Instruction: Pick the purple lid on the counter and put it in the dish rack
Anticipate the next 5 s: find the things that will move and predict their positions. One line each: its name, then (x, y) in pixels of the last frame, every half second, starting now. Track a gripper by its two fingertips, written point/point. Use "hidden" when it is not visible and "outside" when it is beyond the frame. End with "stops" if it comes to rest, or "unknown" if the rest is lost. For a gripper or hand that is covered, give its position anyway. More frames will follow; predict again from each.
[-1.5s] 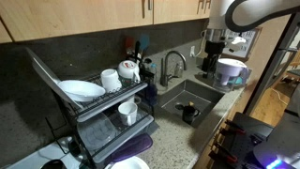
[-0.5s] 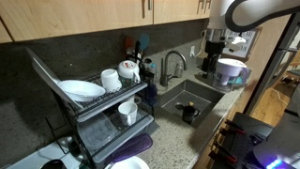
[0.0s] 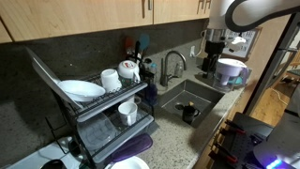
gripper: (210, 71)/(205, 77) (208, 71)/(203, 78) (197, 75)/(194, 83) (182, 84)/(181, 92) (181, 85)/(181, 95) (180, 94)/(181, 106) (168, 110)/(173, 127) (157, 121)/(165, 139) (150, 128)/(159, 146) (144, 135)/(154, 152) (140, 136)/(148, 150)

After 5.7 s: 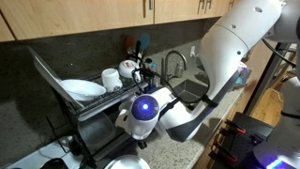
purple plastic lid: (125, 144) (127, 120) (134, 113) (134, 103) (133, 92) (131, 84) (131, 83) (131, 81) (131, 77) (130, 79) (131, 81)
gripper: (137, 137)/(137, 139) (136, 115)/(136, 116) (145, 110)/(145, 111) (150, 100)/(150, 101) (147, 93)/(147, 94) (142, 84)/(142, 85) (142, 85)/(142, 86) (143, 86)/(143, 88) (139, 82)/(138, 83) (139, 84)/(138, 85) (138, 85)/(136, 86)

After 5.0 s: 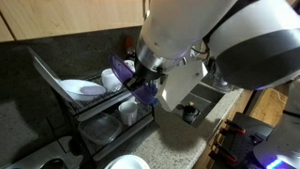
purple plastic lid: (131, 81) (119, 82) (107, 77) (101, 73) (97, 69) (94, 66) (93, 67) (93, 72) (89, 77) (85, 81) (82, 84)
gripper: (138, 85)/(136, 86) (124, 87)/(123, 88) (114, 83)/(112, 83) (108, 77)/(107, 78) (106, 75)/(104, 75) (102, 68)/(101, 69) (102, 70)/(101, 71) (102, 74)/(101, 74) (103, 75)/(100, 76) (108, 75)/(92, 81) (106, 74)/(83, 82)

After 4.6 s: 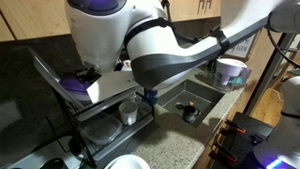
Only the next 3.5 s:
gripper: (109, 75)/(90, 82) (104, 73)/(80, 82) (104, 72)/(76, 86) (116, 84)/(92, 103) (143, 91)/(126, 112) (168, 94)/(157, 116) (189, 93)/(179, 112) (202, 92)/(193, 110)

